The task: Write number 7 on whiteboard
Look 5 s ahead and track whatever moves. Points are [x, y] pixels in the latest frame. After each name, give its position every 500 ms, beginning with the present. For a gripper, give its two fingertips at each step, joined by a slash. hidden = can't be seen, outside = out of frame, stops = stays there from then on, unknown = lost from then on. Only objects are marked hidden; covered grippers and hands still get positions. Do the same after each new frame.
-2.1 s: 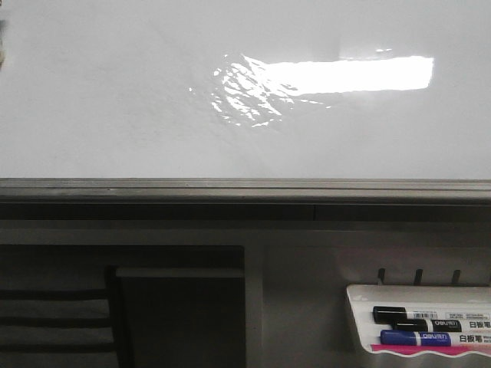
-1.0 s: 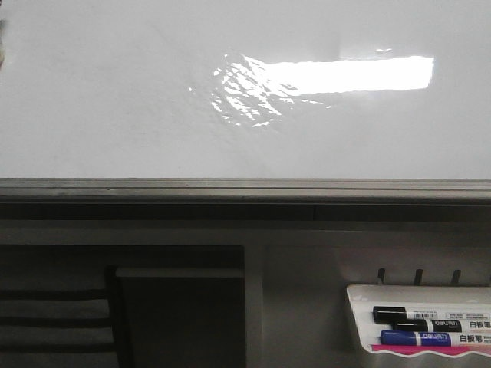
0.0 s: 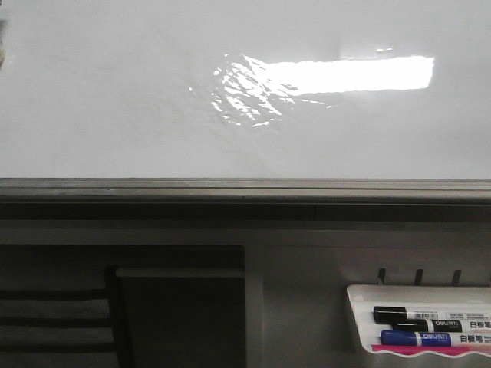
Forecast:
taped whiteboard marker with red magnet: [1, 44] [1, 44] [1, 44] [1, 44] [1, 44] [1, 44] [1, 44] [1, 44] [1, 35] [0, 12] [60, 46]
left gripper: outside outside outside outside outside outside outside [3, 87]/[0, 58] outside outside [36, 110]/[22, 66]

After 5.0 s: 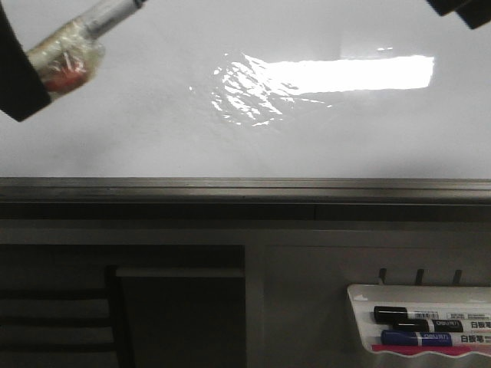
taped whiteboard marker with red magnet: [60, 46] [152, 74] [158, 68] [163, 62] [251, 37] [360, 8] [372, 55] [323, 57] [319, 85] [334, 125] [323, 101]
left gripper: [35, 110]/[21, 66] [100, 153]/[100, 84] [104, 148]/[104, 79] [108, 144]/[109, 73] outside outside outside outside outside outside outside
right gripper: [437, 10]/[469, 24] [245, 14]/[262, 26] [174, 75]/[197, 58] [163, 80]/[185, 59] [262, 46]/[279, 32] [386, 7]/[396, 0] [381, 57]/[397, 52] [323, 57]/[341, 57] [318, 83]/[338, 84] [335, 123]/[356, 120] [333, 102]/[346, 86]

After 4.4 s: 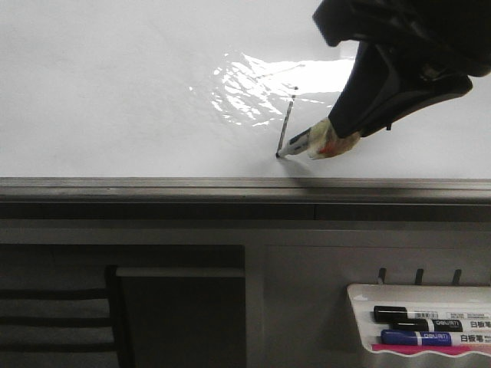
taped whiteboard marker with red magnet: [337, 130] [325, 106] [313, 81] [302, 60] [296, 54] [274, 55] [152, 55] [11, 46] [1, 35] hidden hidden
left gripper: outside outside outside [251, 129]/[239, 79] [252, 124]/[242, 75] [228, 127]/[218, 83] [118, 122]/[109, 76] [5, 107]/[0, 52] outside outside outside
right gripper: [335, 127]/[357, 127] [334, 106]/[348, 93] [332, 86]/[339, 59] [329, 68]/[330, 31] [324, 62]/[324, 25] [346, 44]/[344, 15] [418, 19]/[422, 2] [476, 20]/[489, 6] [478, 22]/[489, 8] [483, 28]/[489, 12] outside

